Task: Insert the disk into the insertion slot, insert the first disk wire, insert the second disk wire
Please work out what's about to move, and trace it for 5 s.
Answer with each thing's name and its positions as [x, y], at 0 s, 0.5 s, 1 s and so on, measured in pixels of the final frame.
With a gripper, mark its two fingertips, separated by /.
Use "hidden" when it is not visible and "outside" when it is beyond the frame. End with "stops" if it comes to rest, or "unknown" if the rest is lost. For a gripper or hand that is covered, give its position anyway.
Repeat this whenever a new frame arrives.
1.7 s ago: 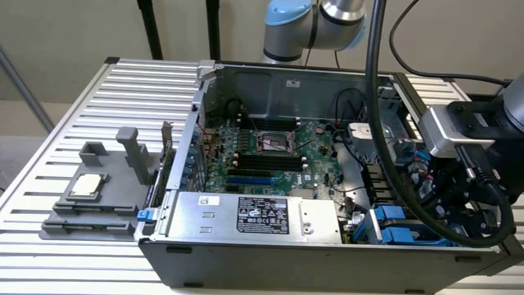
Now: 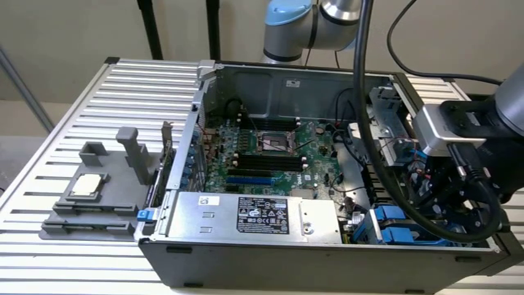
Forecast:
gripper: [427, 206]/[429, 210] [427, 206]/[429, 210] [427, 206]/[428, 211] [426, 207]/[428, 212] [425, 207]/[427, 212] [426, 203]/[429, 213] [431, 199]/[435, 209] [420, 201]/[424, 212] [407, 202]/[411, 213] stops

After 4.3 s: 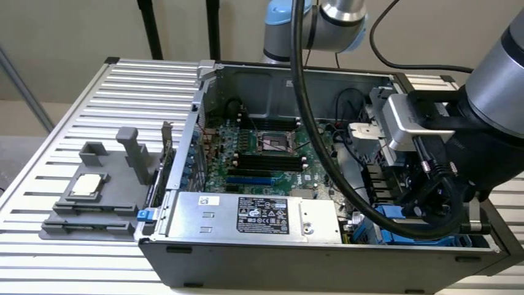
gripper: [407, 202]/[411, 213] [407, 202]/[411, 213] [407, 202]/[411, 213] [407, 202]/[411, 213] [411, 190]/[415, 201] [412, 173]/[416, 183] [406, 159]/[410, 168] [410, 151]/[414, 160] [420, 148]/[424, 157] [428, 142]/[434, 156] [433, 140]/[443, 157]

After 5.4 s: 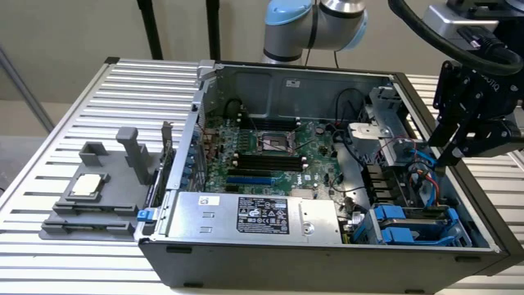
gripper: [437, 145]/[447, 162] [437, 149]/[447, 166] [433, 151]/[444, 167] [429, 156]/[440, 171] [428, 154]/[438, 169] [427, 153]/[438, 167] [426, 152]/[437, 166] [425, 152]/[436, 166] [422, 154]/[433, 167] [425, 160]/[430, 166] [426, 162]/[431, 168]

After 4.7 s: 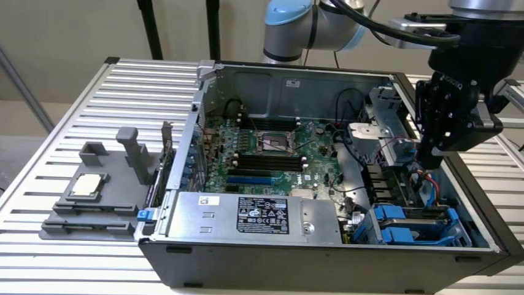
gripper: [425, 161]/[430, 167] [427, 163]/[432, 169] [428, 167]/[434, 173] [430, 171]/[436, 178] [432, 174]/[437, 181] [435, 179]/[437, 182] [435, 182]/[438, 185] [431, 185]/[433, 189] [425, 183]/[427, 187] [424, 181]/[426, 184] [426, 186]/[428, 190]

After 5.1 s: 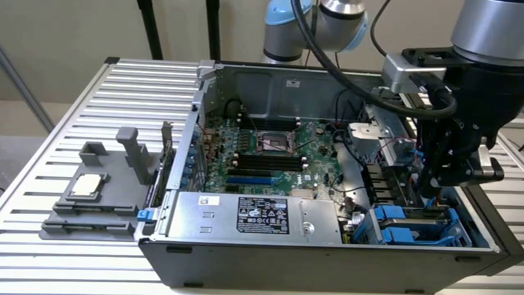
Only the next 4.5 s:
gripper: [427, 188]/[429, 192] [426, 197]/[428, 202] [423, 202]/[425, 206] [423, 200]/[425, 205] [422, 201]/[424, 206] [422, 202]/[424, 207] stops

